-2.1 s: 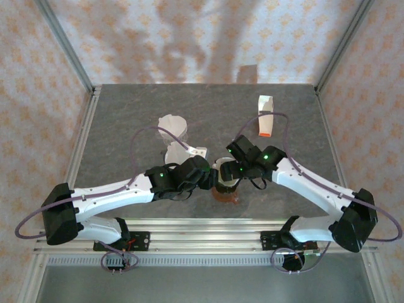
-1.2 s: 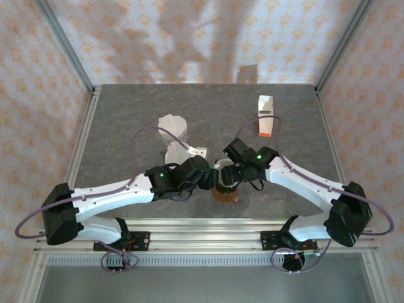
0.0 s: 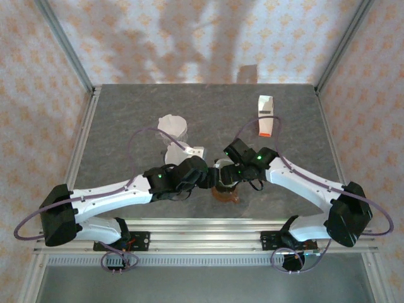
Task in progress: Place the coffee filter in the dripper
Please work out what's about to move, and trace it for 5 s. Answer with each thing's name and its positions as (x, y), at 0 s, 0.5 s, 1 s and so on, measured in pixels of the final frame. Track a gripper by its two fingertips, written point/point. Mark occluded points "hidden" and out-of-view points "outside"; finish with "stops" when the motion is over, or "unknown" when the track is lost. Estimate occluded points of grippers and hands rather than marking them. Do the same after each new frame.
robot's right gripper: (228, 177)/(248, 172) (227, 176)/(247, 172) (229, 172)/(250, 168) (236, 173)/(257, 170) (232, 173)/(254, 170) (231, 178)/(251, 175) (232, 174)/(252, 173) (233, 166)/(250, 165) (234, 166)/(253, 166) (236, 167)/(250, 167) (239, 170)/(245, 169)

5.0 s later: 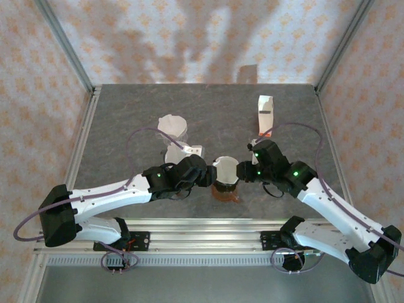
robot's left gripper: (202, 170)/(214, 170) (201, 170)/(215, 171) (199, 170)/(214, 170) (200, 168)/(215, 168) (200, 168)/(215, 168) (198, 162)/(217, 162) (154, 145)/(169, 142) (128, 155)/(143, 145) (117, 156)/(136, 143) (133, 160)/(138, 153) (151, 147)/(151, 147)
robot's right gripper: (239, 170)/(245, 169) (238, 171)/(243, 171) (238, 172)/(243, 171) (236, 171)/(246, 171) (233, 172)/(251, 171) (235, 161)/(257, 161) (238, 161)/(260, 160) (242, 158)/(265, 159) (251, 154)/(276, 157) (252, 157)/(276, 160) (250, 157)/(274, 160)

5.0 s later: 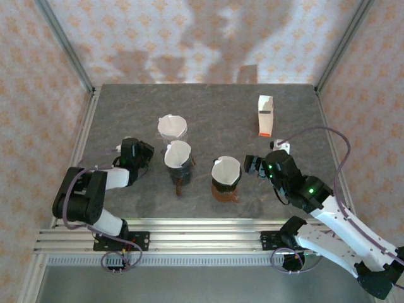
white paper coffee filter: (226, 170) (226, 170) (226, 170) (226, 170) (226, 170) (226, 170) (226, 170) (225, 169) (222, 165) (218, 158) (213, 151)
dark dripper on amber carafe: (226, 181) (226, 181) (226, 181) (226, 181) (226, 181) (226, 181) (226, 181) (225, 179) (223, 175) (218, 169) (213, 162)
clear lined dripper on glass carafe: (173, 136) (173, 136) (179, 135) (184, 135) stops
robot's left gripper: (151, 147)/(151, 147) (162, 143)/(162, 143) (171, 140)/(171, 140) (176, 140)/(176, 140) (166, 138)/(166, 138) (143, 146)/(143, 146) (138, 158)/(138, 158) (138, 160)/(138, 160) stops
robot's right gripper: (250, 157)/(274, 160) (250, 156)/(274, 159) (250, 156)/(274, 159) (250, 156)/(274, 159) (256, 165)/(280, 170) (253, 183)/(275, 189) (244, 200)/(253, 202) (236, 203)/(239, 203) (233, 200)/(235, 200) (228, 191)/(230, 191) (225, 183)/(227, 184)

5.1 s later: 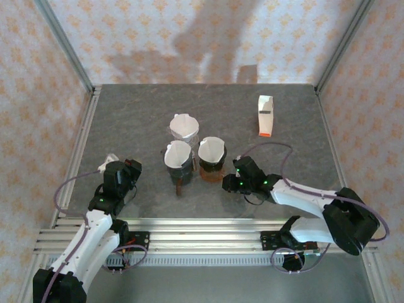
robot's left gripper: (137, 162)/(137, 162) (125, 160)/(133, 148) (113, 142)/(134, 131) (115, 143)/(137, 139) stops
robot's right gripper: (224, 183)/(228, 183) (233, 178)/(253, 180) (241, 159)/(264, 163) (249, 156)/(273, 161) (254, 155)/(278, 161) (263, 127)/(287, 135) (280, 130)/(302, 139) (280, 139)/(302, 146) (277, 138)/(298, 145) stops

